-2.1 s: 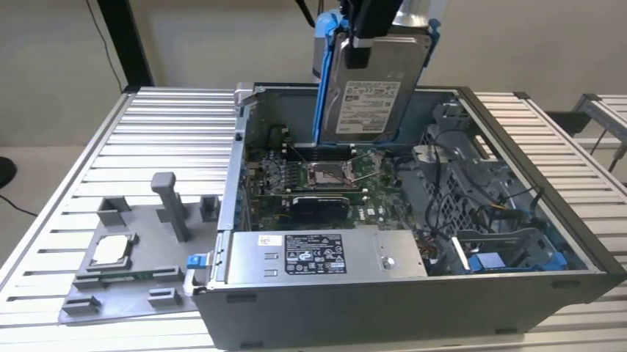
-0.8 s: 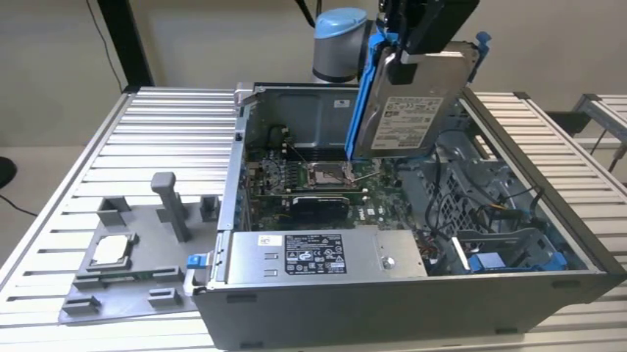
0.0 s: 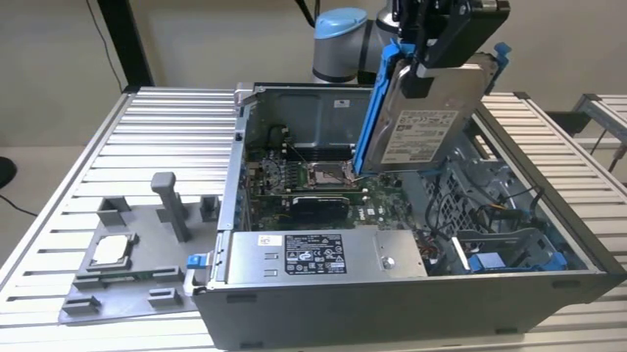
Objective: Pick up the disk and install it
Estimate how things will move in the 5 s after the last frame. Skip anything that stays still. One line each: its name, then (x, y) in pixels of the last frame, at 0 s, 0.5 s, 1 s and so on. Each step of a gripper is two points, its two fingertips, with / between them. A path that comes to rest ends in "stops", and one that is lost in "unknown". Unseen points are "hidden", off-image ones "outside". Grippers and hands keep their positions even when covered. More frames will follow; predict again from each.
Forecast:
hard disk in blue caddy: (424, 111) (429, 118) (434, 124) (439, 129) (450, 134) (464, 139) (487, 146) (509, 153) (530, 160) (550, 168) (551, 173)
gripper: (412, 86)/(412, 86) (416, 92)/(416, 92) (420, 98)/(420, 98) (424, 103)/(424, 103) (435, 109)/(435, 109) (457, 114)/(457, 114) (481, 120)/(481, 120) (505, 127)/(505, 127) (531, 134)/(531, 134) (550, 141)/(550, 141) (553, 147)/(553, 147)

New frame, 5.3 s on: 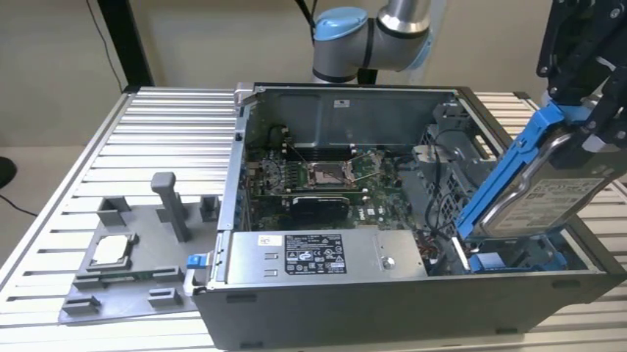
hard disk in blue caddy: (552, 176) (552, 178) (555, 183) (556, 187) (557, 189) (556, 191) (555, 193) (555, 195) (551, 198) (547, 201) (545, 203)
gripper: (554, 148)/(554, 148) (554, 150)/(554, 150) (555, 155)/(555, 155) (560, 160)/(560, 160) (560, 161)/(560, 161) (558, 164)/(558, 164) (555, 166)/(555, 166) (556, 168)/(556, 168) (551, 171)/(551, 171) (547, 175)/(547, 175) (544, 177)/(544, 177)

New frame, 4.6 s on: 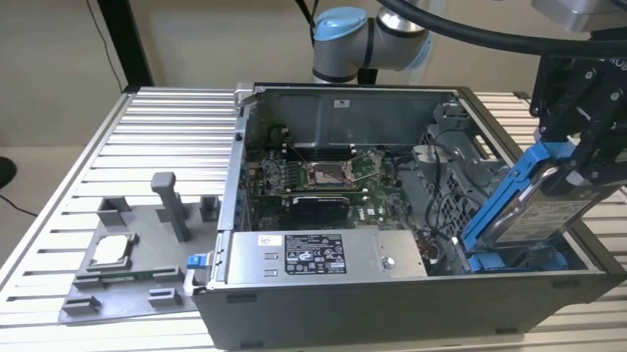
hard disk in blue caddy: (547, 201) (545, 203) (542, 206) (537, 210) (533, 215) (530, 219) (528, 221) (507, 239) (479, 262) stops
gripper: (546, 176)/(546, 176) (543, 178)/(543, 178) (540, 181)/(540, 181) (536, 187)/(536, 187) (532, 193)/(532, 193) (527, 199)/(527, 199) (524, 203)/(524, 203) (510, 164)/(555, 231) stops

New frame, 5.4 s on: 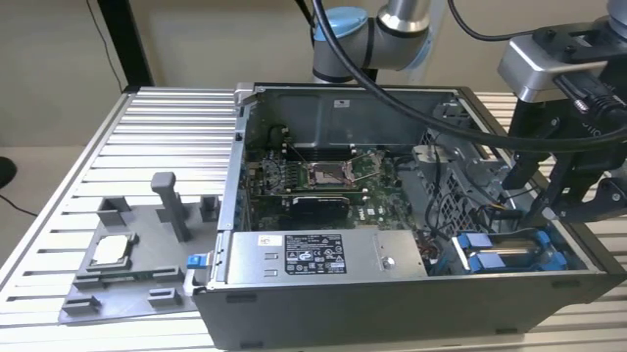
gripper: (509, 164)/(554, 231) (509, 164)/(554, 231) (508, 167)/(552, 233) (508, 168)/(549, 235) (509, 166)/(546, 233) (511, 170)/(544, 236) (513, 173)/(541, 239) (513, 176)/(539, 242) (512, 179)/(535, 244) (509, 180)/(531, 244) (506, 180)/(526, 243)

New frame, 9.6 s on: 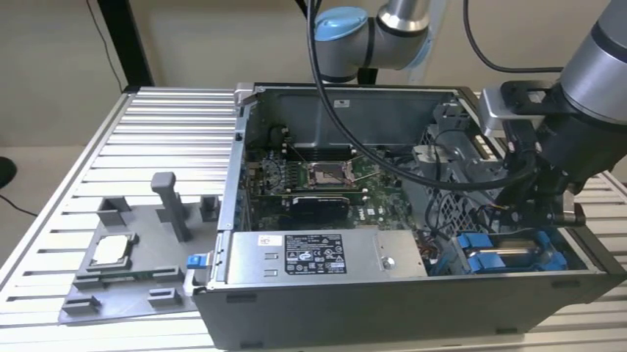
gripper: (504, 177)/(522, 237) (504, 177)/(522, 237) (504, 178)/(522, 238) (508, 211)/(508, 211) (508, 211)/(508, 211) (508, 211)/(508, 211) (508, 211)/(508, 211) (511, 213)/(511, 213) (515, 217)/(515, 217) (518, 221)/(518, 221) (519, 222)/(519, 222)

